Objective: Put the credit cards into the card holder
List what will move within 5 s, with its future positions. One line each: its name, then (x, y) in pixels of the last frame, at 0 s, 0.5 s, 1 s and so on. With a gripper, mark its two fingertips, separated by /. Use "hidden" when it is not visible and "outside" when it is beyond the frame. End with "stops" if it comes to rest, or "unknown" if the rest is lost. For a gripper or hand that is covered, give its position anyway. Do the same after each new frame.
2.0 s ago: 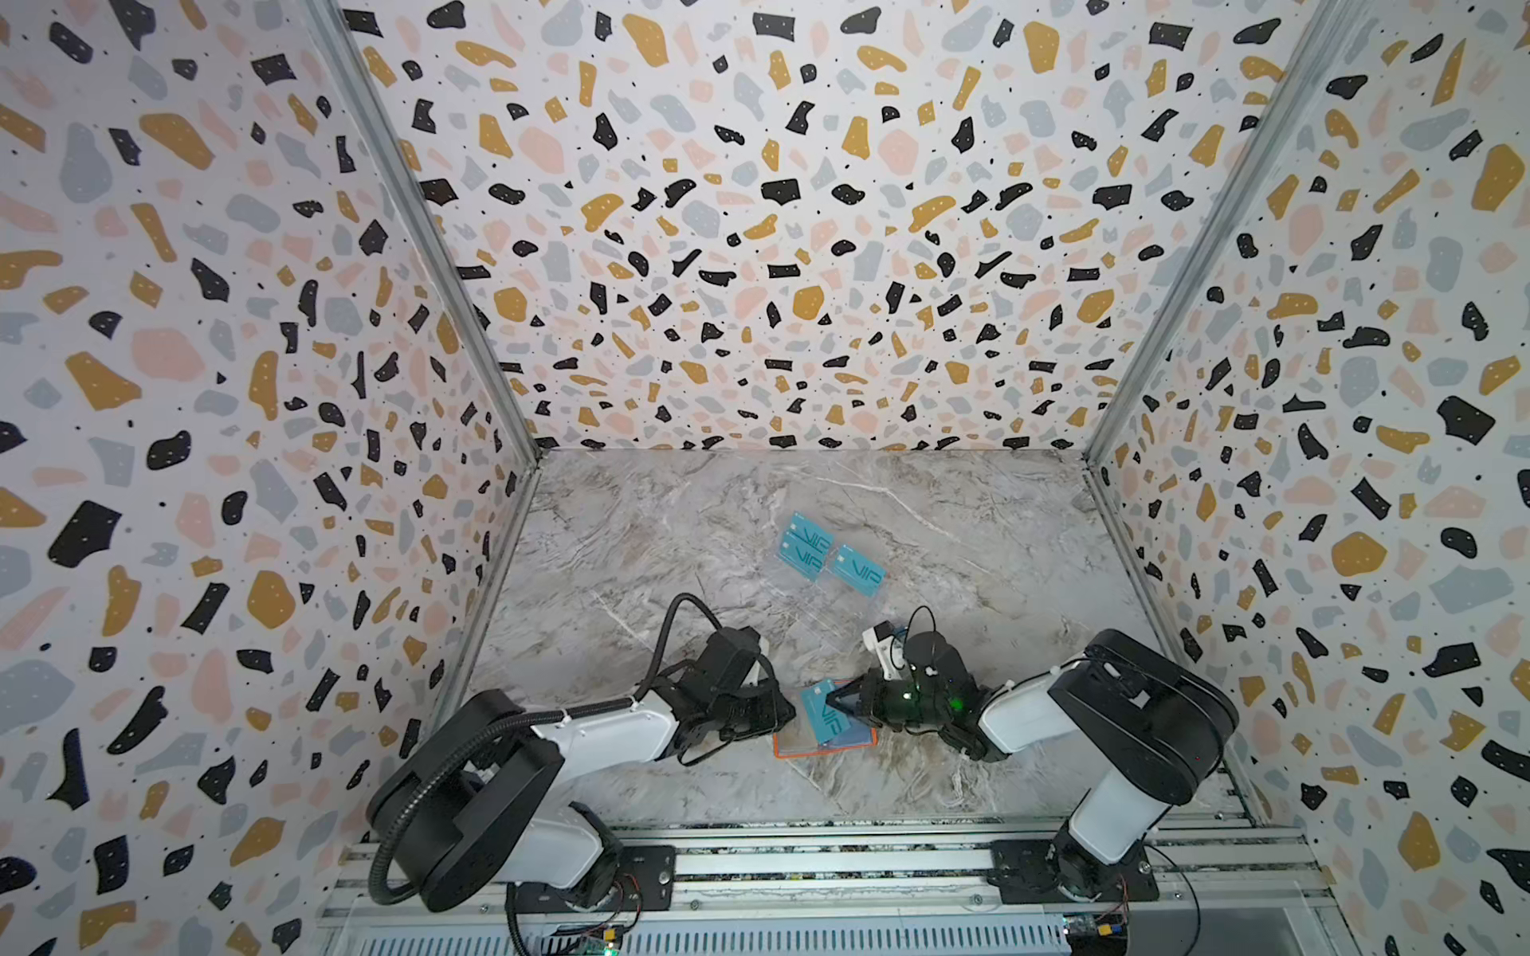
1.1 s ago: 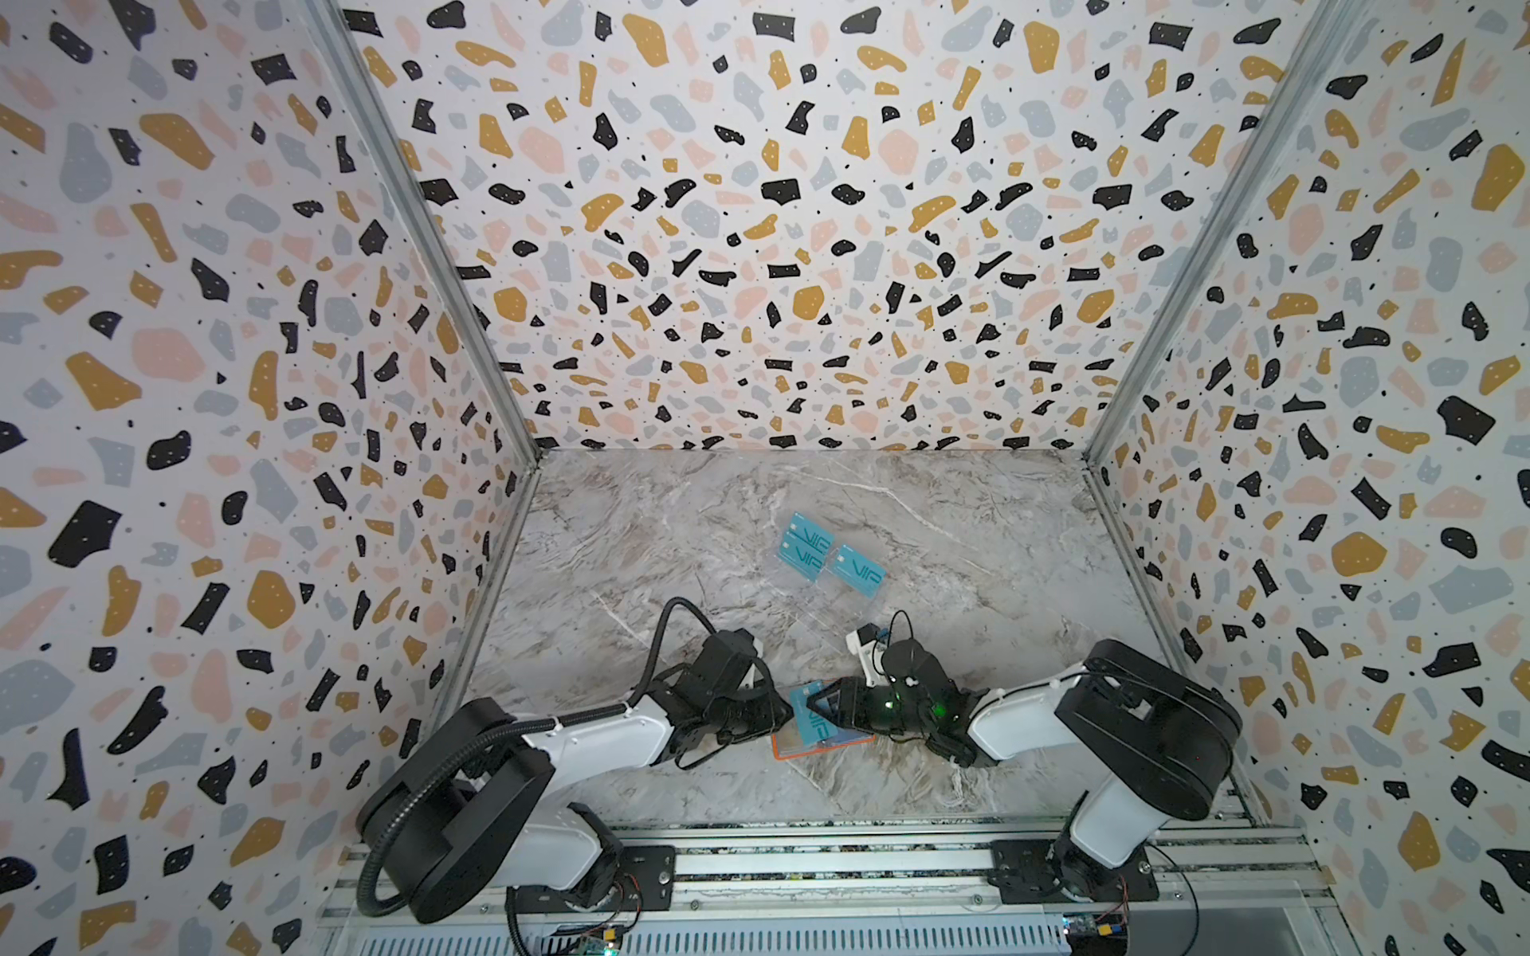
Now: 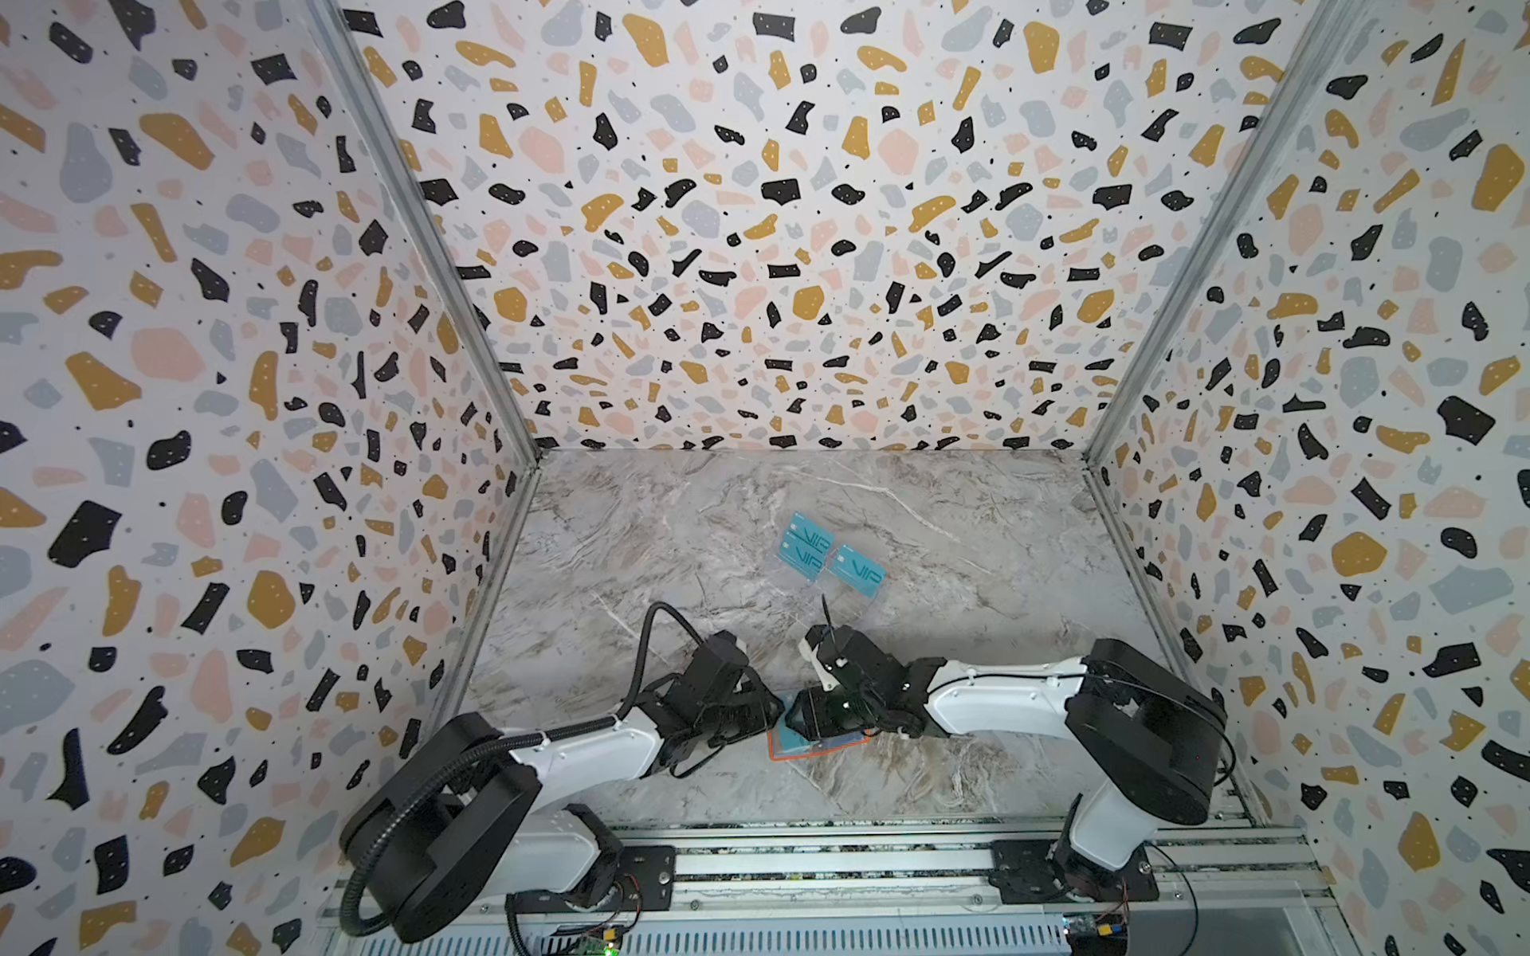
orange card holder: (818, 729) (822, 732) (826, 735) (832, 740) (837, 745) stops
robot's left gripper: (767, 714)/(783, 708) (767, 713)/(783, 707) (769, 716)/(784, 709) (773, 718)/(787, 712) (784, 723)/(798, 717) (787, 724)/(801, 718) stops
robot's right gripper: (785, 722)/(806, 718) (781, 727)/(807, 722) (789, 740)/(815, 735) (802, 744)/(825, 738) (804, 748)/(825, 743) (805, 749)/(825, 749) (828, 734)/(843, 732) (832, 747)/(832, 747) (824, 752)/(824, 752) (834, 749)/(836, 748) (843, 753)/(846, 753)

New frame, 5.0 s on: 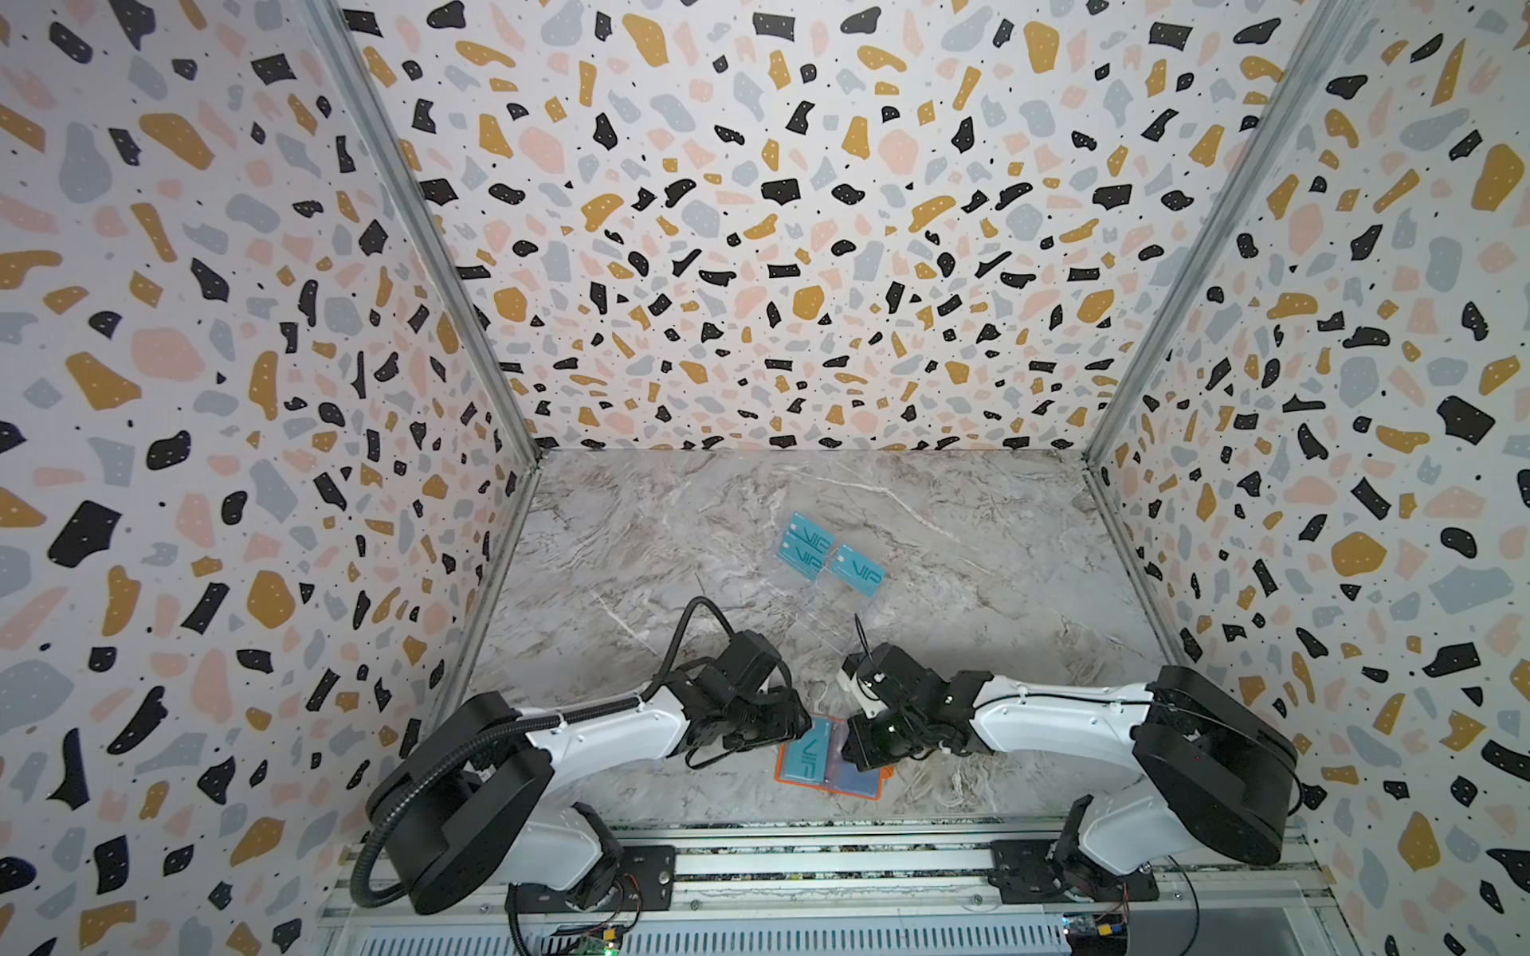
orange card holder: (832, 755) (839, 758) (846, 758) (843, 753) (824, 736) (801, 719) stops
robot's left gripper: (777, 732)/(810, 725) (791, 733)/(821, 724) (809, 731)/(834, 718) (816, 738)/(828, 735) (806, 710)/(810, 709) (774, 699)/(778, 699) (771, 696)/(790, 694) (792, 692)/(822, 690) (807, 713)/(835, 709) (804, 725)/(830, 720) (798, 722)/(822, 717)
robot's right gripper: (843, 753)/(846, 753) (841, 750)/(842, 749) (840, 749)/(842, 748) (842, 747)/(843, 747) (841, 717)/(846, 716) (837, 697)/(845, 695) (837, 682)/(844, 680) (842, 684)/(849, 683) (838, 675)/(843, 674) (822, 694)/(824, 693) (828, 699)/(830, 698)

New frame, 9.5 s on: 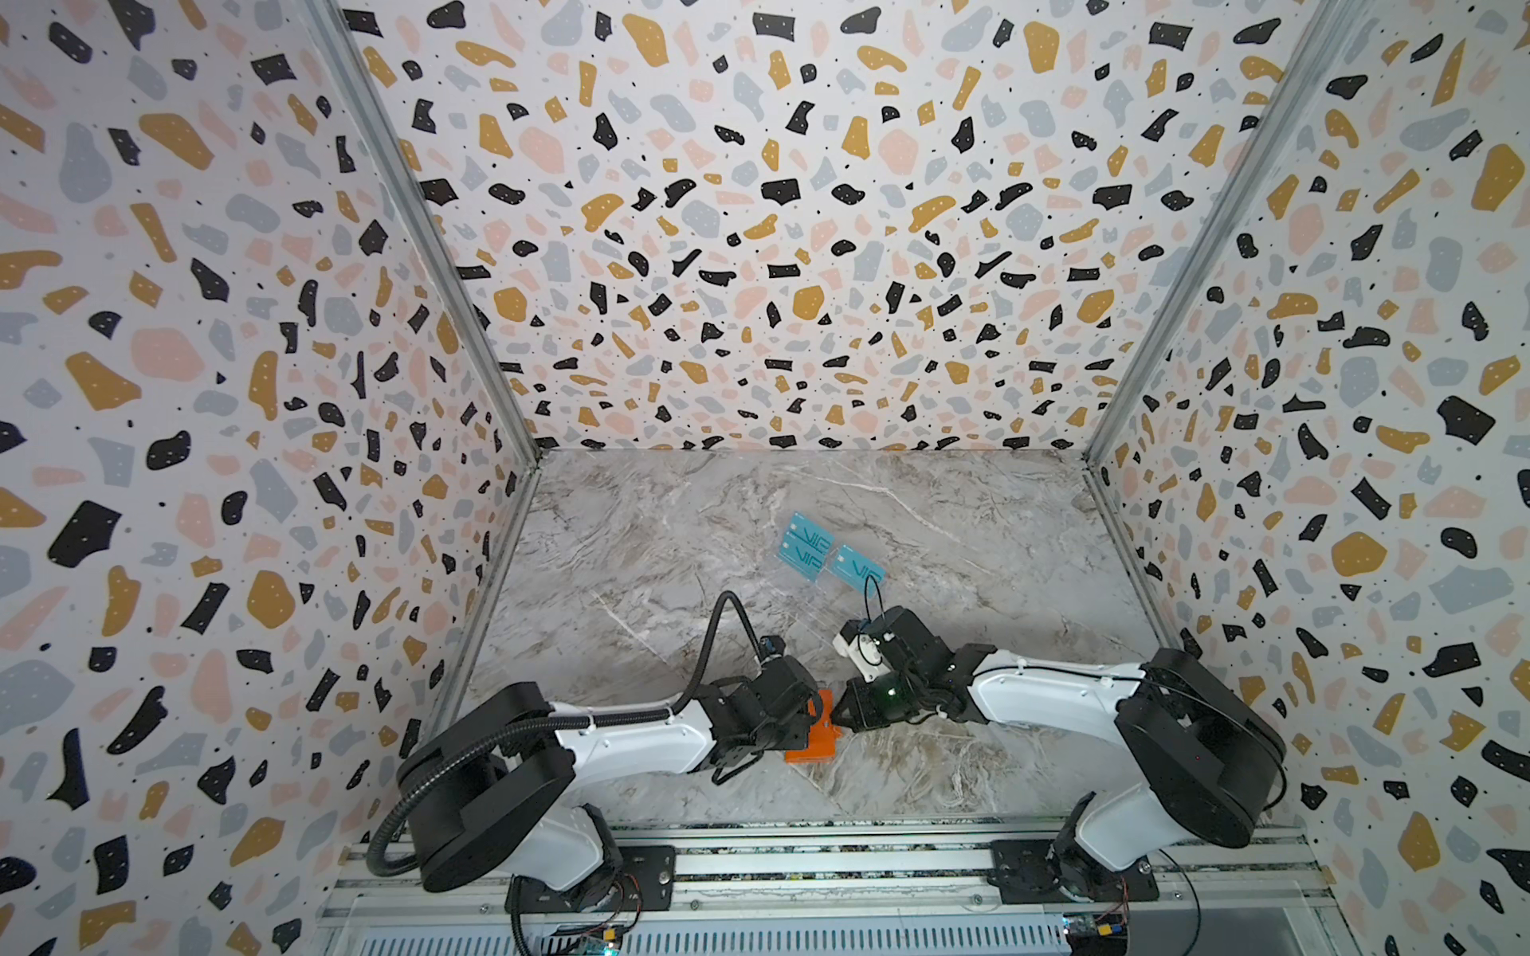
robot's left gripper: (784, 722)/(805, 722) (784, 722)/(805, 722) (784, 723)/(805, 722) (784, 722)/(804, 722) (784, 724)/(805, 723) (788, 726)/(808, 723) (803, 716)/(821, 710) (797, 708)/(822, 699) (702, 579)/(760, 558) (573, 618)/(637, 599) (557, 619)/(620, 598)
robot's right gripper: (831, 719)/(831, 719) (824, 719)/(825, 719) (821, 721)/(821, 720) (820, 722)/(820, 722) (813, 721)/(820, 720) (825, 688)/(839, 686) (836, 710)/(849, 708) (836, 698)/(853, 697) (857, 570)/(907, 557) (1011, 584)/(1072, 588) (1003, 586)/(1062, 588)

